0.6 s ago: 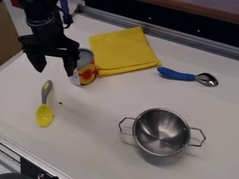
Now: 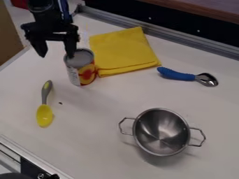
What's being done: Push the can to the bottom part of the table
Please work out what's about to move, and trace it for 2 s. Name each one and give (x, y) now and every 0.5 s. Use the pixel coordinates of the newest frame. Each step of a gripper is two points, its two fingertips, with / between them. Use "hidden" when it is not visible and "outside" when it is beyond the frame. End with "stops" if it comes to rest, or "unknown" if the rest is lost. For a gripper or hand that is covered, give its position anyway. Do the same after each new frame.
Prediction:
red and yellow can: (80, 67) (80, 67) (80, 68) (78, 72) (78, 80)
black robot gripper: (43, 57)/(71, 58) (49, 43)/(75, 41) (58, 41)/(83, 38) (69, 57)/(95, 55) (66, 69)/(92, 67)

